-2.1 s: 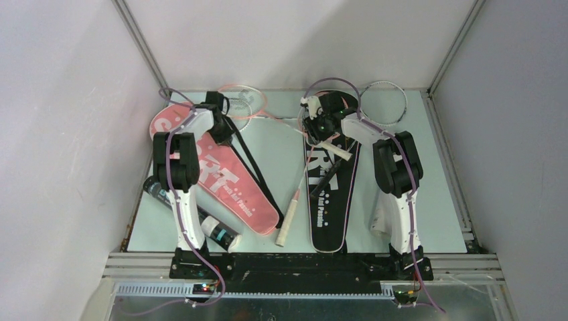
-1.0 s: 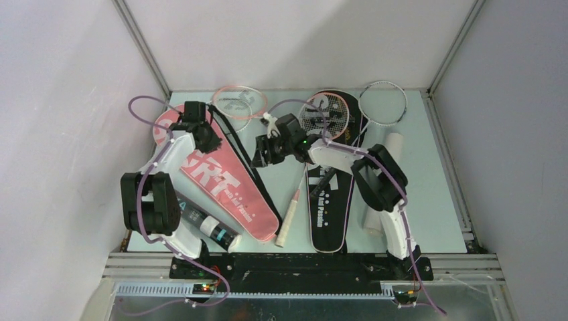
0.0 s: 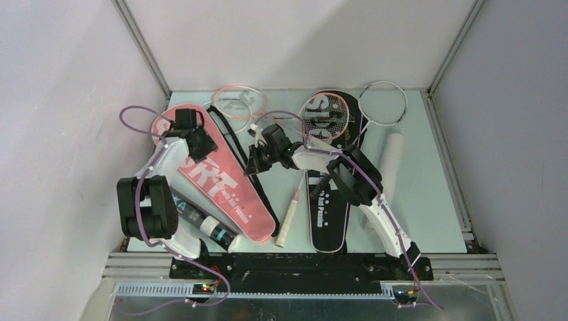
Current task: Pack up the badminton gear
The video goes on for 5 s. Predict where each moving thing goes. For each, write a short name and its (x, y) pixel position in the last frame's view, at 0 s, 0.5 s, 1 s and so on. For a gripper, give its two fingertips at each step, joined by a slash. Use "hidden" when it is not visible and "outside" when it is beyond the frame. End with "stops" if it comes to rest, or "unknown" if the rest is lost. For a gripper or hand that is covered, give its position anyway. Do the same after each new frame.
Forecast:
pink racket bag: (212, 168) (216, 162) (214, 165) (217, 163) (221, 163) (224, 162) (238, 158) stops
pink badminton racket: (280, 121) (280, 121) (280, 121) (280, 121) (280, 121) (280, 121) (280, 121) (280, 121) (281, 122) (297, 133) (310, 147)
robot's left gripper: (205, 157)/(214, 150) (206, 142)/(218, 132) (211, 145)/(218, 139) (210, 142)/(217, 137) (216, 145)/(220, 143) (222, 141)/(222, 141) (235, 135)/(235, 135) (235, 133)/(235, 133) (237, 134)/(237, 134) (238, 133)/(238, 133) (242, 134)/(242, 134)
robot's right gripper: (245, 173)/(245, 173) (238, 160)/(238, 160) (235, 164)/(235, 164) (236, 163)/(236, 163) (236, 164)/(236, 164) (240, 164)/(249, 156) (282, 124)/(294, 118) (287, 134)/(298, 126) (297, 130)/(297, 130) (310, 135)/(310, 135) (320, 161)/(320, 161)

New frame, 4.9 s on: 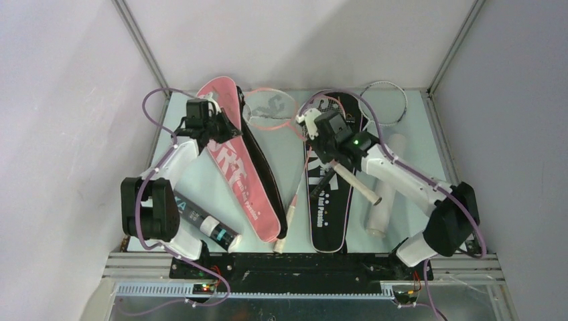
pink racket bag: (240, 157) (241, 158) (243, 157) (245, 158) (247, 160) (248, 161) (249, 162) (249, 163) (250, 162) stops
pink badminton racket: (308, 142) (317, 164) (318, 164) (310, 167) (298, 171) (287, 175) (281, 177) (281, 177) (279, 171) (275, 162) (266, 157)
pink badminton racket: (306, 168) (306, 168) (306, 168) (306, 168) (305, 168) (304, 168) (300, 168) (293, 168) stops
robot's left gripper: (241, 133)/(241, 133) (243, 134)/(243, 134) (243, 131)/(243, 131) (243, 131)/(243, 131) (250, 132)/(250, 132) (258, 136)/(258, 136) (258, 136)/(258, 136) (260, 137)/(260, 137) stops
robot's right gripper: (320, 152)/(320, 152) (329, 173)/(329, 173) (332, 175)/(332, 175) (332, 181)/(332, 181) (307, 182)/(307, 182) (283, 188)/(293, 179) (294, 190)/(301, 185) (286, 193)/(290, 190) (290, 185)/(290, 185) (278, 172)/(278, 172) (270, 166)/(270, 166)

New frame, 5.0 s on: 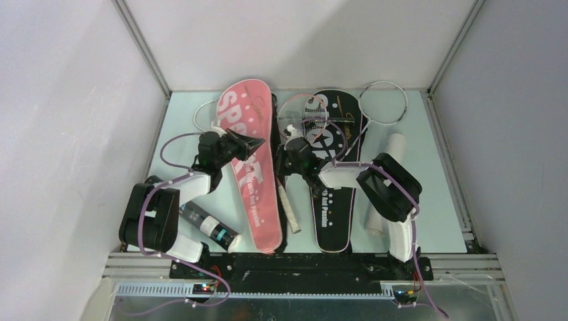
pink racket bag: (254, 160) (262, 150) (261, 151) (260, 151) (262, 149) (261, 149) (257, 150) (254, 153) (247, 155) stops
pink badminton racket: (265, 157) (271, 146) (271, 146) (271, 146) (272, 145) (270, 145) (265, 147) (263, 152) hidden hidden hidden
robot's left gripper: (264, 139)/(264, 139) (265, 141)/(266, 138) (260, 183)/(270, 180) (261, 188)/(273, 186) (269, 185)/(269, 185) (272, 180)/(272, 180) (273, 175)/(273, 175) (274, 175)/(274, 175) (270, 175)/(270, 175) (267, 180)/(267, 180) (266, 180)/(266, 180)
robot's right gripper: (270, 165)/(270, 165) (274, 154)/(274, 154) (274, 154)/(274, 154) (273, 155)/(273, 155) (273, 154)/(273, 154) (271, 148)/(271, 148) (267, 150)/(267, 150) (265, 148)/(274, 151) (278, 140)/(288, 142) (287, 153)/(297, 157) (287, 156)/(289, 157)

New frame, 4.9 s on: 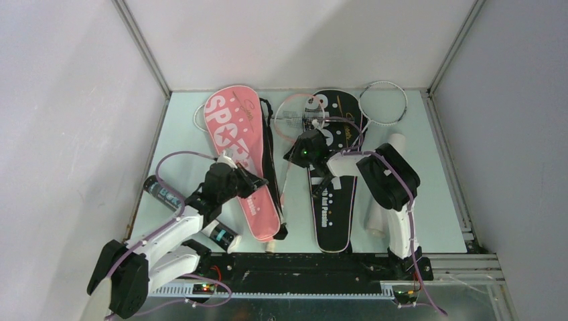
pink racket bag: (244, 158) (242, 159) (242, 159) (241, 159) (240, 158) (239, 156) (239, 159) (240, 165) (236, 172) (234, 174) (231, 177)
pink badminton racket: (289, 167) (302, 145) (310, 168) (305, 184) (293, 182) (277, 172) (282, 181) (287, 188) (287, 194) (267, 180) (262, 180)
robot's left gripper: (266, 180)/(266, 180) (263, 183)/(263, 183) (263, 182)/(263, 182) (262, 181)/(262, 181) (264, 183)/(264, 183) (268, 178)/(268, 178) (271, 182)/(271, 182) (278, 185)/(278, 185) (278, 185)/(278, 185) (281, 188)/(281, 188) (263, 176)/(270, 173)
robot's right gripper: (286, 156)/(289, 158) (301, 139)/(301, 139) (307, 157)/(307, 157) (300, 176)/(300, 176) (288, 178)/(288, 178) (269, 161)/(269, 161) (269, 177)/(269, 177) (274, 184)/(274, 184) (281, 196)/(281, 196) (258, 180)/(258, 180) (254, 180)/(254, 180)

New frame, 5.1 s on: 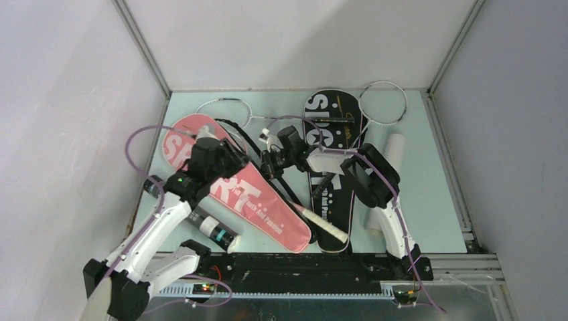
pink racket bag: (231, 178) (231, 182) (230, 183) (231, 184) (235, 183) (247, 180) (255, 179) stops
robot's left gripper: (241, 163)/(249, 157) (214, 151)/(222, 142) (221, 155)/(230, 147) (225, 153)/(234, 145) (237, 149)/(237, 149) (249, 144)/(249, 144) (254, 141)/(254, 141) (254, 140)/(254, 140) (256, 142)/(256, 142) (249, 151)/(254, 145) (236, 161)/(243, 155)
robot's right gripper: (255, 182)/(255, 182) (253, 188)/(253, 188) (253, 187)/(253, 187) (253, 187)/(253, 187) (258, 187)/(258, 187) (256, 170)/(256, 170) (253, 162)/(253, 162) (251, 161)/(254, 161) (270, 157)/(285, 157) (266, 166)/(278, 165) (262, 170)/(270, 169)

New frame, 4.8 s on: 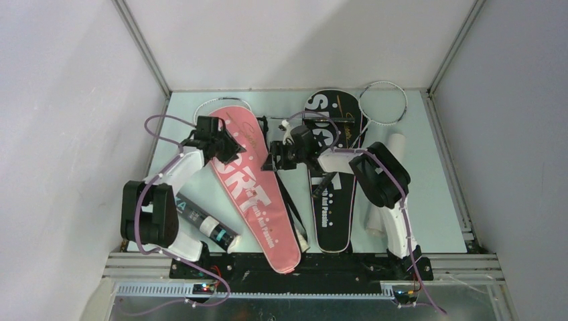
pink racket bag: (256, 183) (257, 180) (277, 144) (281, 163) (283, 174) (283, 177) (283, 180) stops
pink badminton racket: hidden hidden (281, 146) (285, 164) (288, 175) (286, 178) (284, 182) stops
pink badminton racket: (260, 177) (262, 176) (283, 145) (288, 163) (290, 174) (288, 177) (285, 182) stops
robot's left gripper: (238, 156)/(244, 151) (228, 153)/(236, 147) (193, 101)/(205, 89) (192, 126)/(205, 110) (198, 132)/(209, 118) (203, 126)/(203, 126) (204, 126)/(204, 126) stops
robot's right gripper: (262, 169)/(274, 168) (267, 166)/(267, 166) (277, 139)/(277, 139) (283, 166)/(283, 166) (277, 174)/(277, 174) (268, 182)/(270, 177) (240, 135)/(247, 125) (235, 154)/(242, 143) (244, 160)/(249, 151) (251, 164)/(257, 154) (256, 159)/(264, 147)

